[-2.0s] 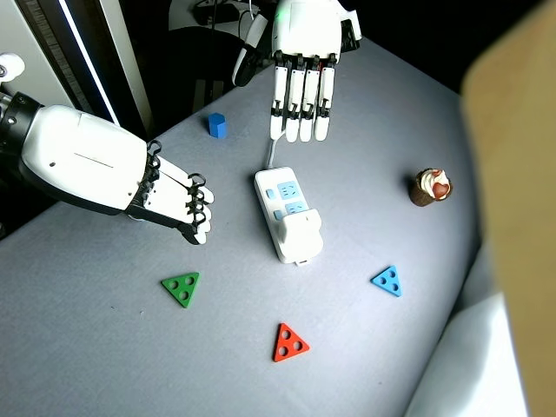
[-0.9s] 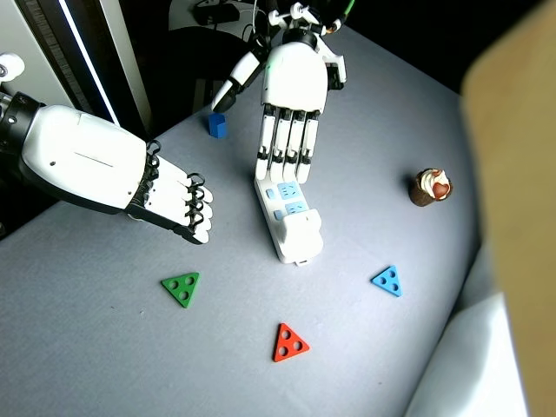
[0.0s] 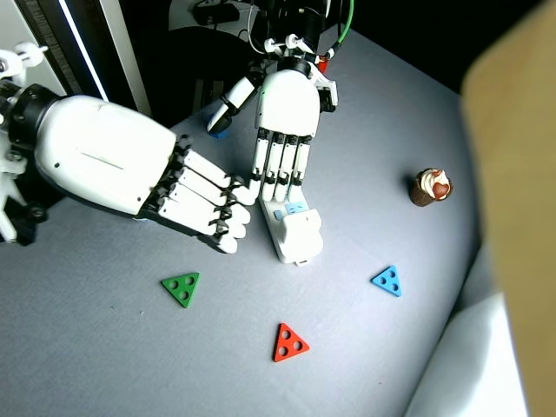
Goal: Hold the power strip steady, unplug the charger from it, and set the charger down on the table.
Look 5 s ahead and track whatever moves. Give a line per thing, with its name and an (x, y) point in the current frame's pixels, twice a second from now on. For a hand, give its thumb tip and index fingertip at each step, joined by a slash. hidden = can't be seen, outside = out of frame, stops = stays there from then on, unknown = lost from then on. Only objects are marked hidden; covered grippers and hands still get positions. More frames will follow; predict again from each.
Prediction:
left robot hand: (161, 178)/(252, 199) (202, 208)/(281, 259) (236, 213)/(301, 262) (261, 215)/(315, 248) (271, 220)/(316, 249) (278, 224)/(314, 244) (279, 226)/(314, 242) (281, 227)/(313, 241) (282, 228)/(314, 240) (282, 228)/(314, 241) (281, 227)/(319, 242)

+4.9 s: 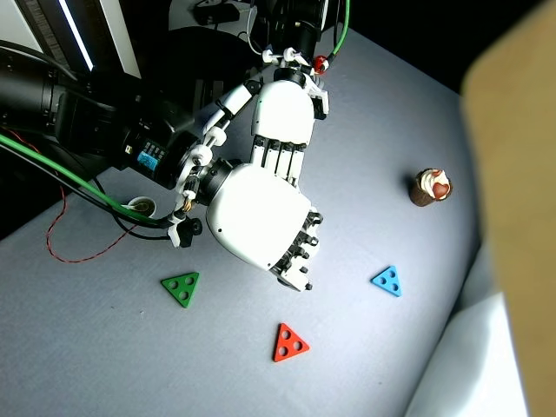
white charger: (301, 232) hidden hidden hidden hidden hidden hidden hidden (246, 245) (238, 233) (238, 221)
left robot hand: (282, 228)/(314, 241) (277, 223)/(340, 247) (277, 219)/(349, 243) (279, 220)/(341, 242) (281, 224)/(322, 239) (282, 225)/(318, 237) (282, 240)/(325, 252) (255, 245)/(293, 250) (227, 246)/(262, 245) (208, 236)/(266, 230) (182, 218)/(267, 213)

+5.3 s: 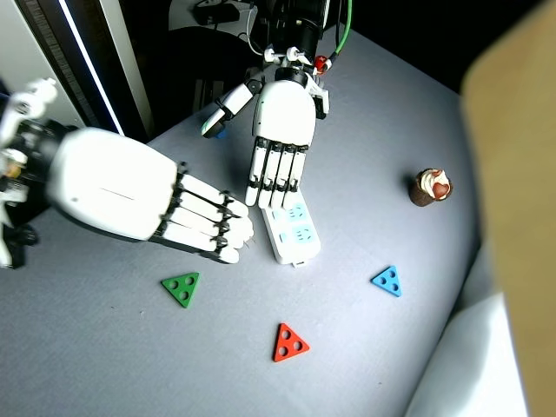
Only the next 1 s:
left robot hand: (161, 208)/(246, 211) (120, 206)/(220, 228) (113, 201)/(214, 229)
right robot hand: (205, 135)/(250, 203) (211, 125)/(262, 196) (211, 107)/(273, 184)

